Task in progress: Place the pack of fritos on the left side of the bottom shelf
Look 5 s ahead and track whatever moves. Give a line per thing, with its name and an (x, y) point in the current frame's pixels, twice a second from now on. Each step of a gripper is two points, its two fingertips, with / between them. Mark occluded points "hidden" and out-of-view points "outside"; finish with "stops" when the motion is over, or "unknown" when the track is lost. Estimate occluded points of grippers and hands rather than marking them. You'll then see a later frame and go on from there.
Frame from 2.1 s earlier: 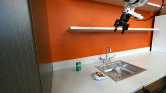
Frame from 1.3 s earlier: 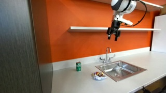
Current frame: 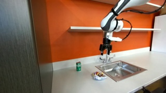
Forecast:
white Fritos snack bag: (99, 76) (99, 76) (99, 76) (99, 76) (99, 76) (99, 76) (100, 75) (99, 74) (98, 72) (98, 66) (100, 61)
gripper: (108, 55)/(102, 55) (107, 61)/(101, 63) (105, 68)/(100, 70) (104, 72)/(99, 74) (104, 73)/(98, 75) (104, 73)/(98, 75) (102, 75)/(99, 76) (100, 74)/(100, 74) (99, 71)/(99, 72) (99, 66)/(98, 66) (102, 62)/(102, 62)

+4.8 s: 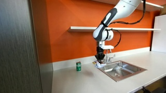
white Fritos snack bag: (99, 64) (101, 55) (102, 43) (101, 30) (98, 21) (94, 18) (91, 20) (90, 23) (91, 25) stops
gripper: (100, 64)/(100, 64) (103, 57)/(102, 57) (103, 44)/(103, 44) (102, 29)/(102, 29) (100, 20)/(99, 20) (95, 17)/(95, 17) (92, 20)/(92, 20) (91, 24)/(91, 24) (92, 25)/(91, 25) (94, 25)/(90, 25) (95, 23)/(89, 23)

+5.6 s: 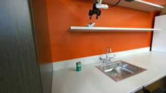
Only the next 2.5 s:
gripper: (96, 19)/(91, 19) (99, 17)/(93, 17) (102, 20)/(96, 20) (105, 31)/(99, 31) (109, 41)/(102, 42) (112, 44)/(105, 45)

